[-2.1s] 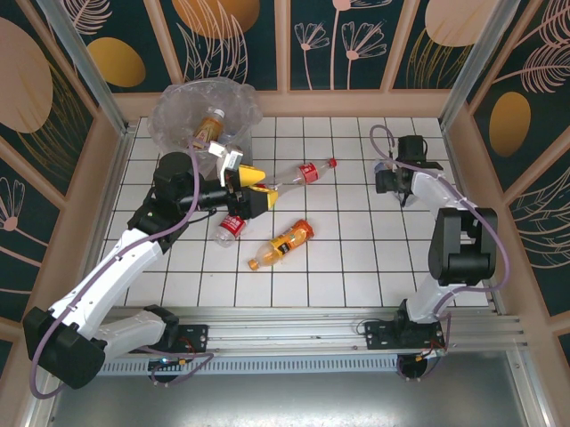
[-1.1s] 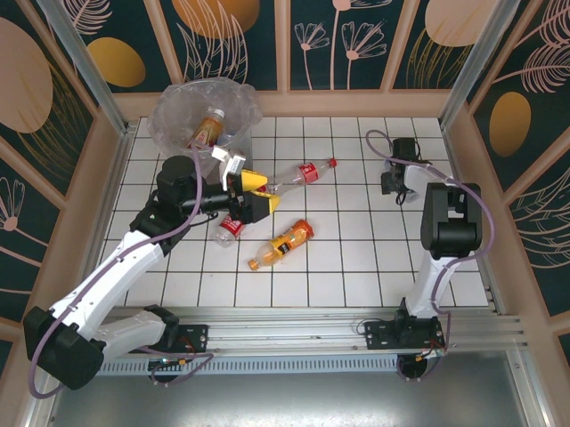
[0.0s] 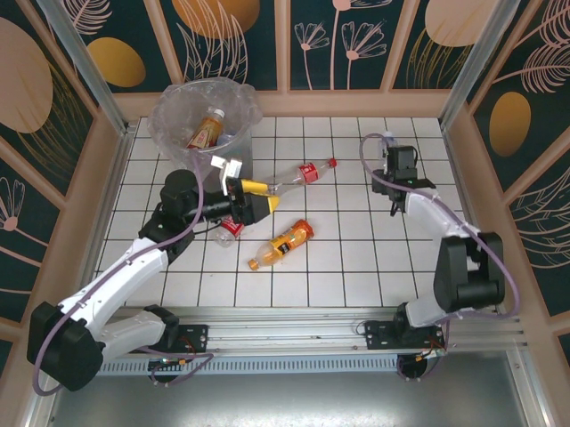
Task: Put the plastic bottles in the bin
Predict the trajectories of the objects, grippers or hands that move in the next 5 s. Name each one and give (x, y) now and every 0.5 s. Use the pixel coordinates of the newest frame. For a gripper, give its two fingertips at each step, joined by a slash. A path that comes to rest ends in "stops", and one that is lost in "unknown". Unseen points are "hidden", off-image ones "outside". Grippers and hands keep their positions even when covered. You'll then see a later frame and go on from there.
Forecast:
clear bottle with white cap: (395, 158) (348, 172) (301, 186) (287, 189) (282, 190) hidden hidden hidden hidden hidden (216, 105)
robot's left gripper: (269, 187)/(279, 198) (267, 179)/(275, 185) (282, 173)/(286, 183) (284, 176)/(285, 185) (280, 174)/(281, 181) (260, 137)/(270, 143) (232, 100)/(251, 104) (207, 77)/(228, 82) (200, 84)/(222, 90) (203, 92)/(233, 102) (208, 82)/(245, 89)
robot's right gripper: (379, 177)/(394, 176) (339, 179)/(351, 175) (302, 216)/(305, 206) (287, 223)/(289, 213) (286, 224)/(291, 207) (307, 218)/(325, 191) (329, 232)/(350, 197) (330, 233)/(352, 198) (328, 232)/(350, 198) (327, 231)/(349, 198) (323, 220)/(348, 193)

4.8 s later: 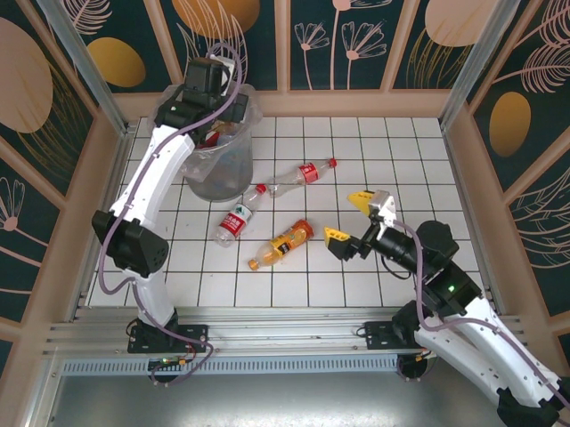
orange drink bottle: (282, 244) (282, 244) (282, 244) (282, 244) (283, 244) (284, 246) (288, 242) (299, 227) (304, 198) (286, 162) (253, 125)
robot's left gripper: (203, 85)/(239, 94) (236, 106)/(265, 117) (260, 172)/(282, 186) (263, 221)/(287, 235) (262, 243)/(284, 260) (266, 251)/(284, 266) (269, 251)/(282, 262) (285, 241)/(298, 249) (295, 215)/(309, 221) (294, 162)/(310, 167) (251, 97)/(273, 100)
robot's right gripper: (324, 227)/(347, 196) (323, 206)/(351, 184) (336, 184)/(366, 169) (334, 192)/(365, 176) (321, 210)/(346, 187) (319, 213)/(343, 192) (324, 208)/(349, 193) (326, 207)/(352, 196) (330, 218)/(354, 197) (344, 227)/(370, 201) (347, 222)/(374, 198)

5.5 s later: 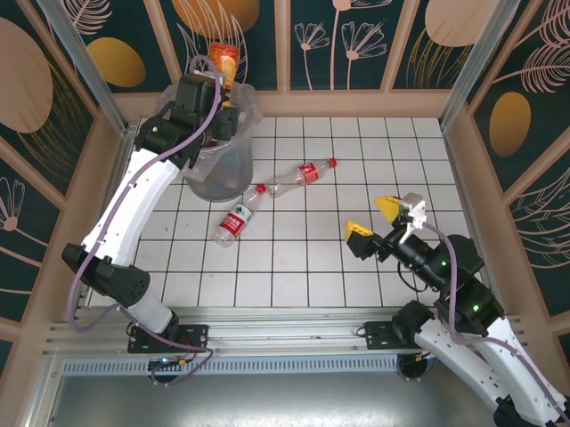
orange drink bottle: (220, 87) (220, 100) hidden hidden hidden (199, 129) stops
cola bottle with red label: (301, 176) (301, 176) (301, 176) (301, 176) (301, 176) (301, 176) (301, 176) (302, 178) (304, 180) (316, 155) (331, 123)
robot's left gripper: (208, 109)/(230, 111) (203, 118)/(227, 122) (198, 116)/(227, 122) (207, 104)/(243, 110) (258, 127)/(287, 144) (283, 149)/(305, 167) (285, 166)/(305, 183) (283, 177)/(298, 192) (282, 180)/(297, 194) (293, 185)/(304, 194) (313, 134)/(326, 141)

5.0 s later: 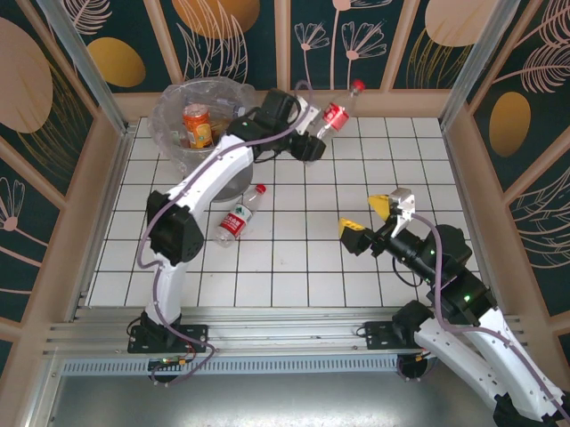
cola bottle with red label: (331, 123) (278, 53) (180, 65) (155, 81) (172, 87) (183, 97) (185, 104) stops
robot's left gripper: (313, 137)/(326, 145) (263, 84)/(282, 89) (168, 102)/(190, 99) (140, 119)/(164, 114) (158, 113)/(180, 110) (168, 119)/(191, 117) (164, 123)/(188, 120) (154, 116)/(187, 110) (175, 138)/(208, 137) (212, 187)/(243, 193) (226, 217)/(255, 225)
robot's right gripper: (340, 219)/(368, 197) (339, 220)/(366, 198) (340, 220)/(367, 197) (339, 221)/(366, 198) (339, 221)/(366, 198) (339, 220)/(365, 198) (338, 219)/(365, 197) (338, 217)/(365, 196) (344, 204)/(373, 191) (337, 210)/(364, 193) (330, 234)/(349, 205)

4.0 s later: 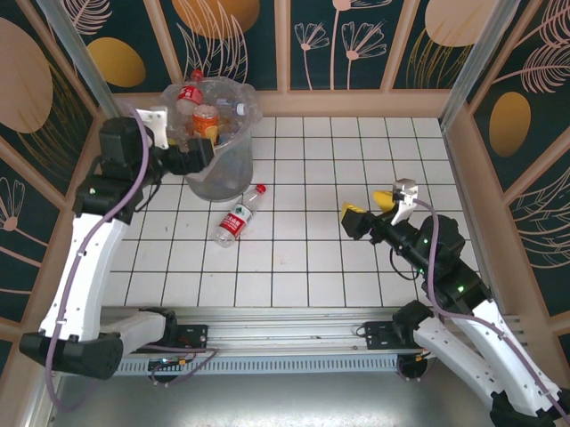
water bottle with red and white label: (239, 217) (239, 217) (239, 217) (243, 213) (255, 205) (272, 167) (279, 115) (251, 94) (226, 92) (215, 93) (214, 97)
robot's left gripper: (178, 140)/(210, 139) (214, 189)/(245, 196) (226, 218)/(255, 226) (222, 224)/(248, 231) (232, 224)/(249, 229) (264, 197)/(281, 198) (278, 139)/(296, 136) (248, 126)/(265, 118) (223, 123)/(239, 113) (220, 120)/(238, 112) (208, 124)/(230, 118)
robot's right gripper: (343, 204)/(372, 191) (337, 211)/(363, 193) (329, 236)/(347, 206) (326, 254)/(335, 219) (325, 252)/(336, 217) (327, 247)/(340, 214) (328, 247)/(342, 213) stops

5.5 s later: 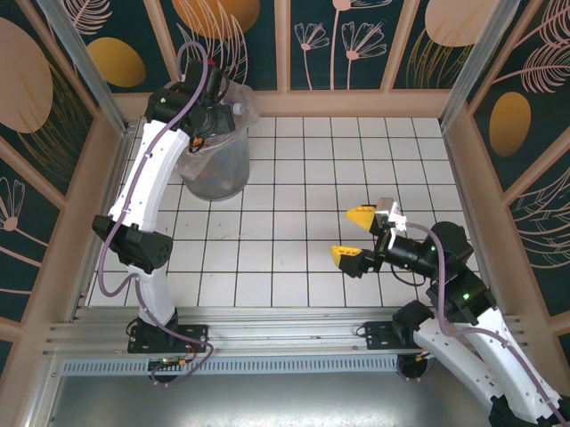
robot's left gripper: (200, 126)/(226, 118) (195, 124)/(224, 115) (199, 114)/(222, 105) (214, 132)/(232, 125) (228, 143)/(244, 137) (232, 134)/(249, 129) (219, 135)/(238, 129) (215, 138)/(237, 131) (221, 131)/(251, 123) (232, 132)/(259, 134) (227, 132)/(249, 150)
robot's right gripper: (331, 247)/(345, 213) (330, 247)/(345, 213) (330, 247)/(345, 213) (330, 246)/(345, 213) (329, 245)/(345, 212) (329, 244)/(345, 212) (329, 244)/(345, 212) (330, 242)/(347, 211) (332, 240)/(351, 209) (335, 231)/(357, 203) (334, 213)/(360, 192)

